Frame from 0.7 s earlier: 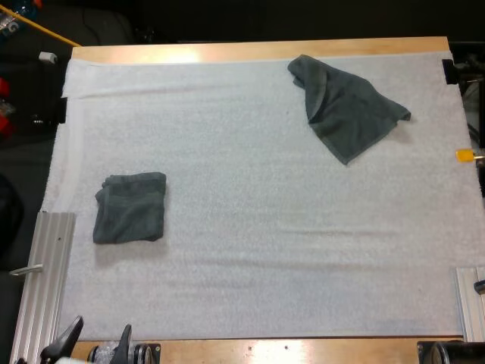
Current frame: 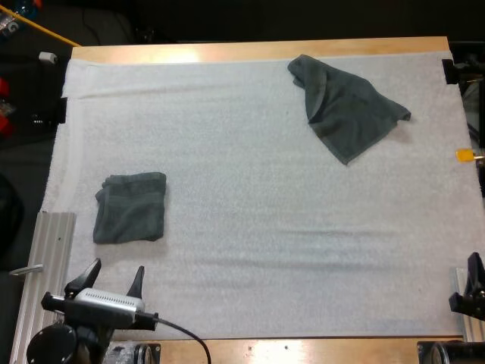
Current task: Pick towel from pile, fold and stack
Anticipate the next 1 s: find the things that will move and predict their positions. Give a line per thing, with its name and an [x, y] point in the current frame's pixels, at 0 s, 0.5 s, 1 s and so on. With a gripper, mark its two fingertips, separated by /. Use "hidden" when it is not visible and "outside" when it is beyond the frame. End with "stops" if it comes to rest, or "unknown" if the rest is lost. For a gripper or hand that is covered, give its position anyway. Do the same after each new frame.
robot's left gripper: [101, 267]/[140, 271] [107, 264]/[144, 268] [111, 263]/[147, 268]
robot's right gripper: [473, 260]/outside [460, 257]/outside [460, 257]/outside

